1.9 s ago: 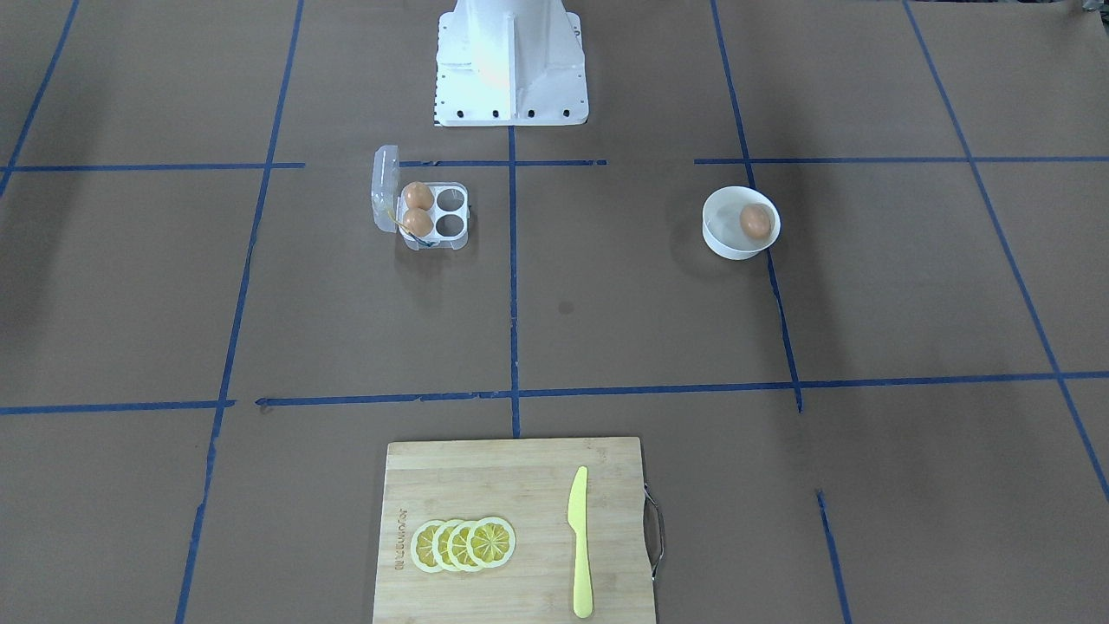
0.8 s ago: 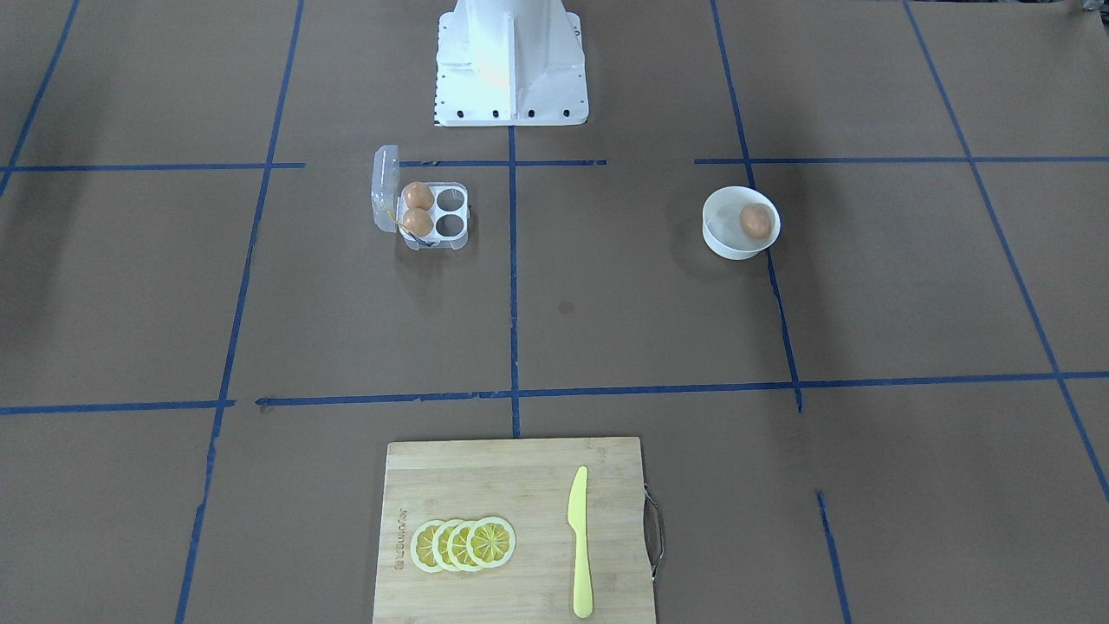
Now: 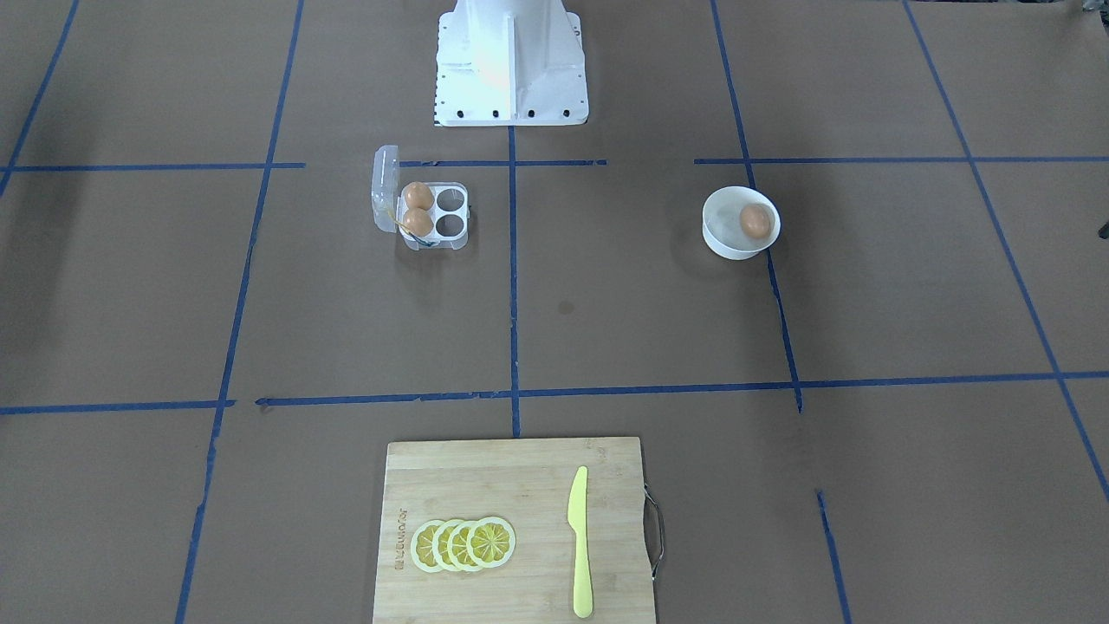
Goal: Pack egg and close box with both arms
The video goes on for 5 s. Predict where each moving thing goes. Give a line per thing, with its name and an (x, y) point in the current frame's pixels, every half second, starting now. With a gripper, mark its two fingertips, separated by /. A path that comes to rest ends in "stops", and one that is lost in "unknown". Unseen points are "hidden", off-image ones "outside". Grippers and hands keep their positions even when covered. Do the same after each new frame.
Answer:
brown egg: (756, 222) (756, 222) (756, 222) (756, 222) (756, 222) (756, 222) (754, 222) (747, 223) (741, 223) (731, 225) (713, 231)
robot's left gripper: outside/(1107, 239) (995, 271)/(930, 238) (827, 241)/(784, 228) (793, 223)/(755, 223) (783, 222)/(748, 225) (772, 218)/(737, 221) (764, 215)/(729, 217) (758, 221)/(722, 223) (751, 228)/(716, 230) (751, 233)/(724, 232) (779, 249)/(747, 242)

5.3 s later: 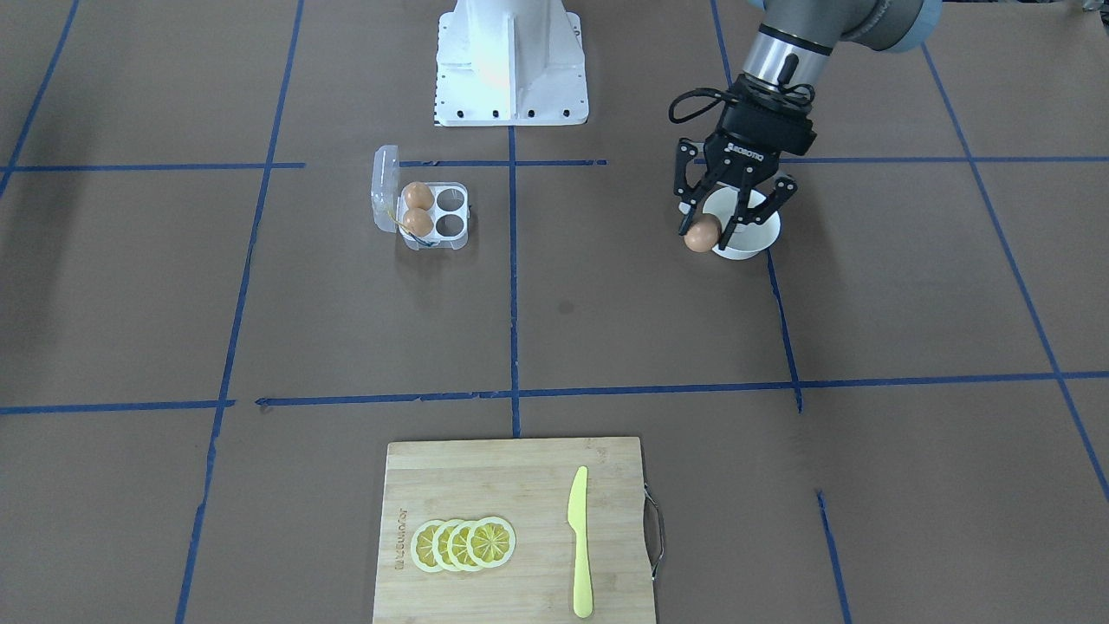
brown egg: (702, 234) (607, 225) (512, 216) (441, 209) (433, 208) (428, 208) (449, 222) stops
robot's left gripper: (723, 249)/(689, 236) (604, 249)/(575, 225) (505, 228)/(486, 202) (435, 227)/(423, 202) (426, 223)/(415, 199) (429, 222)/(419, 199) (435, 223)/(424, 197) (436, 220)/(422, 189) (437, 222)/(421, 189) (510, 267)/(486, 234) (727, 311)/(683, 283)

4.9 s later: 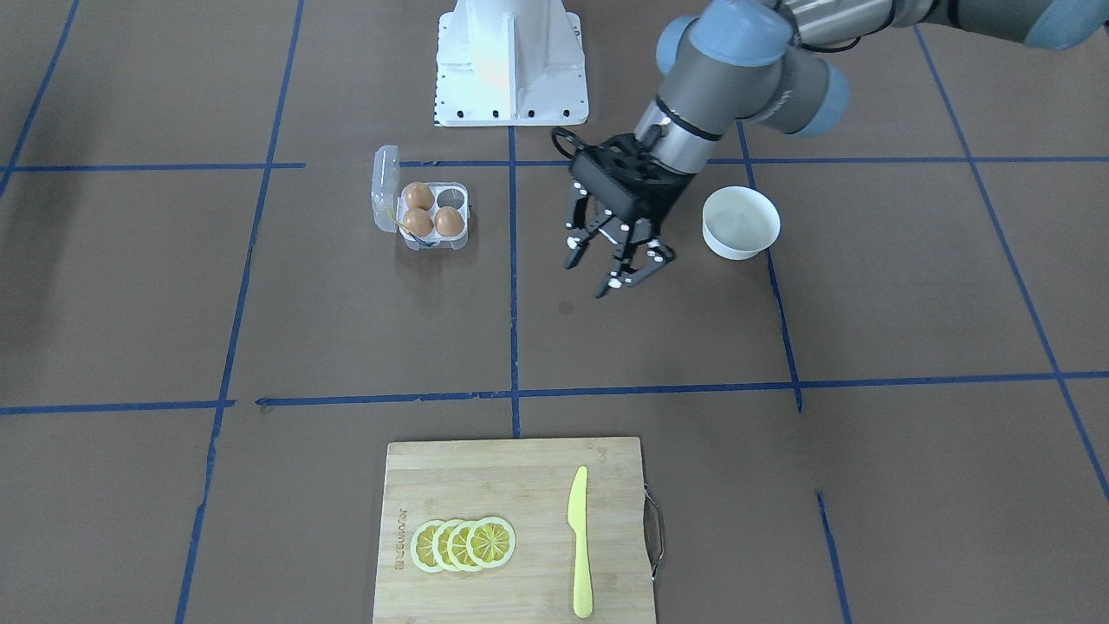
robot's left gripper: (674, 306)/(640, 281) (916, 304)/(842, 276) outside/(1070, 274) outside outside outside outside outside stops
robot's right gripper: outside outside outside outside outside (73, 229)/(44, 235) (204, 209)/(204, 209) (354, 190)/(354, 190) (422, 168)/(422, 168) (380, 192)/(378, 192) (286, 231)/(248, 235)

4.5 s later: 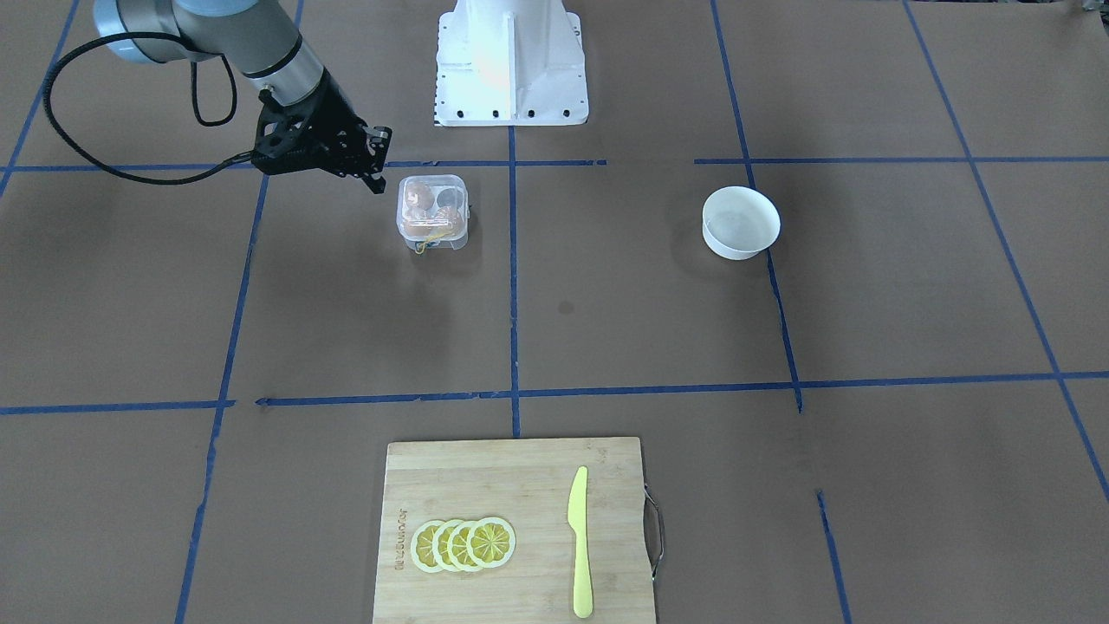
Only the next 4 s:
robot's right gripper: (381, 191)/(380, 191) (289, 230)/(252, 234) (68, 251)/outside outside outside stops

